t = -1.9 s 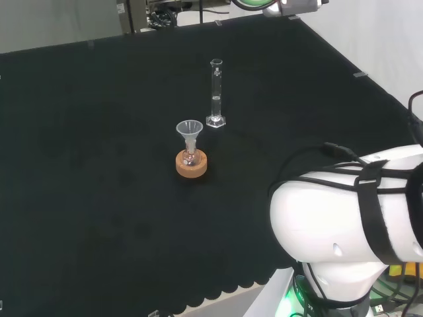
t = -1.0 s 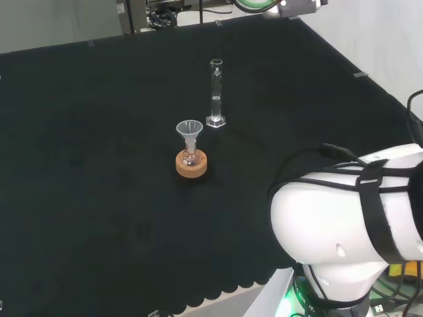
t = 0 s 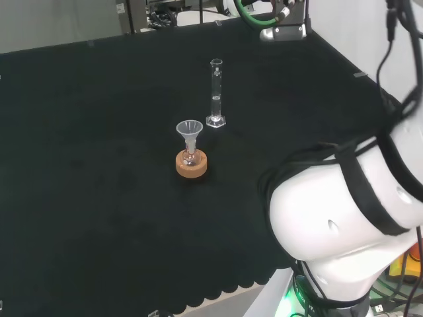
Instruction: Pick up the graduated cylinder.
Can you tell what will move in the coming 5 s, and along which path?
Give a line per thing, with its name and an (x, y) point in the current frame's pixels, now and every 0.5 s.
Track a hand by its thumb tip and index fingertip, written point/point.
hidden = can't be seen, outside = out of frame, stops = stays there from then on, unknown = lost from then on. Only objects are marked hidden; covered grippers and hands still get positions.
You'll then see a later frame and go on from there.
black and white robot hand: outside (217, 24)/(222, 6) (221, 24)/(225, 4) (220, 36)/(223, 17) (223, 50)/(226, 30) (226, 64)/(227, 43) (225, 74)/(224, 52) (224, 80)/(222, 59) (220, 85)/(217, 64) (217, 90)/(214, 69) (215, 95)/(213, 73)

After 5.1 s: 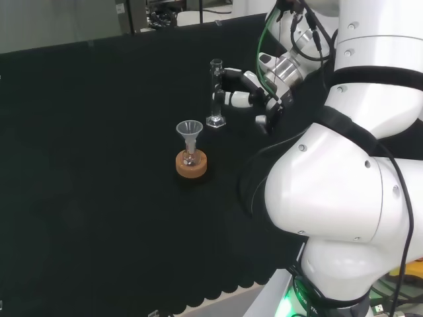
clear glass graduated cylinder: (216, 94) (216, 94) (216, 94) (216, 94) (216, 94) (216, 93) (215, 94) (215, 94) (217, 91) (222, 85) (228, 84)
black and white robot hand: (215, 96)/(212, 73) (212, 99)/(210, 77) (211, 99)/(208, 78) (211, 98)/(208, 79) (211, 98)/(208, 83) (211, 96)/(208, 81) (211, 100)/(208, 85) (210, 100)/(207, 86) (212, 96)/(210, 83) (218, 91)/(215, 80) (222, 91)/(219, 79)

